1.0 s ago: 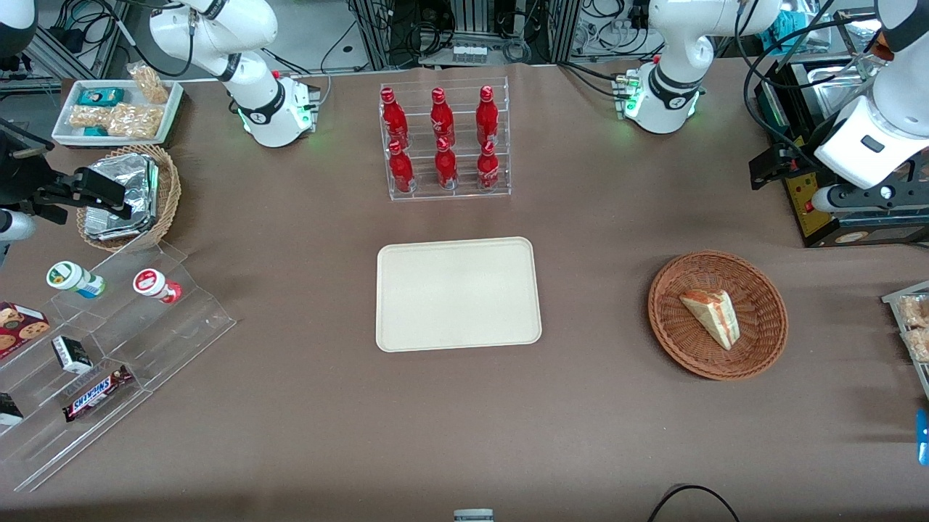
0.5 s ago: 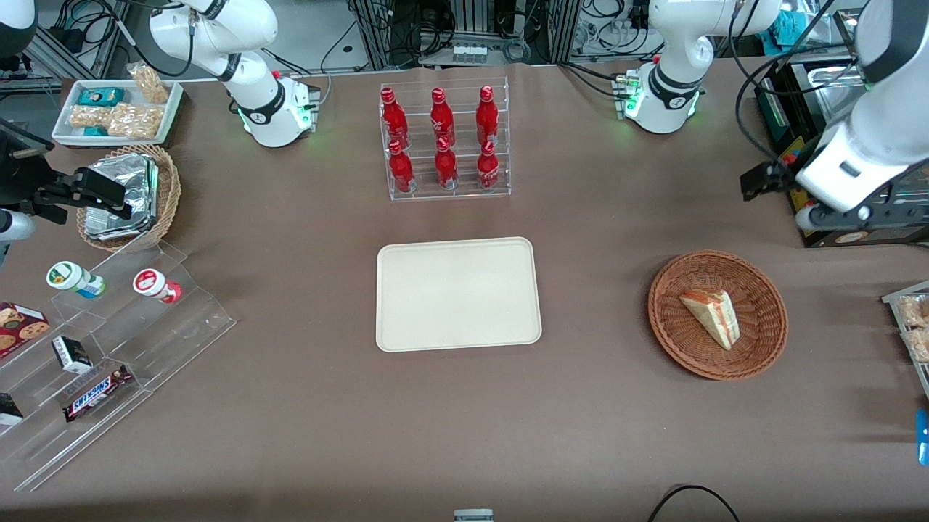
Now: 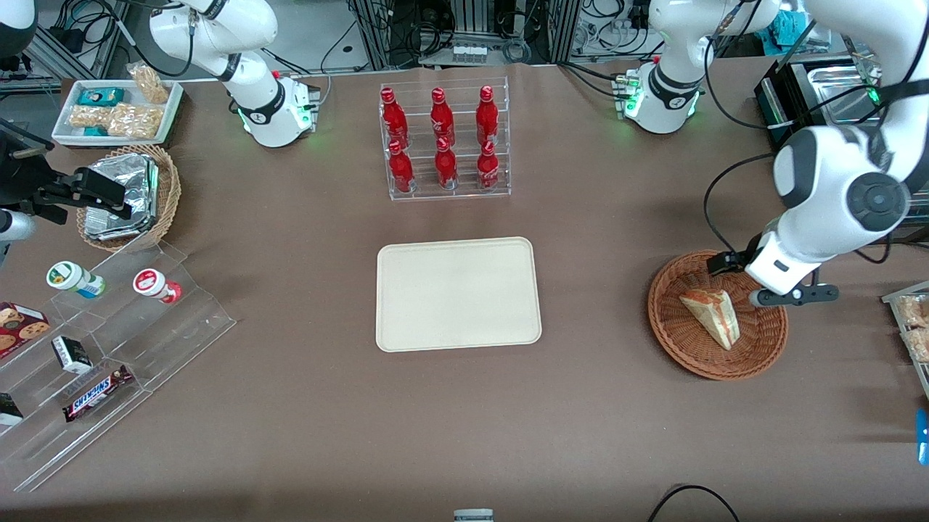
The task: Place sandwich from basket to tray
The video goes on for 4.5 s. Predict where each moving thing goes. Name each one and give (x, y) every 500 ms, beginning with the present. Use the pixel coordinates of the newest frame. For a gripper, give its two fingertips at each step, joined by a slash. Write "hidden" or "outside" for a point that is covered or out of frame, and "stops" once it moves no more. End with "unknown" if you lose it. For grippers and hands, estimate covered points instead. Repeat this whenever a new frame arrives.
triangular sandwich: (713, 316) (713, 316) (712, 317) (707, 318) (676, 308) (584, 302) (497, 305) (465, 304) (457, 301) (453, 300)
gripper: (714, 272)/(759, 268) (714, 296)/(748, 278) (714, 321)/(733, 290) (702, 325)/(713, 308) (682, 299)/(688, 295) (583, 283)/(590, 282) (490, 292)/(496, 291) (455, 290)/(460, 289) (444, 292)/(463, 289) (462, 278)/(504, 269)

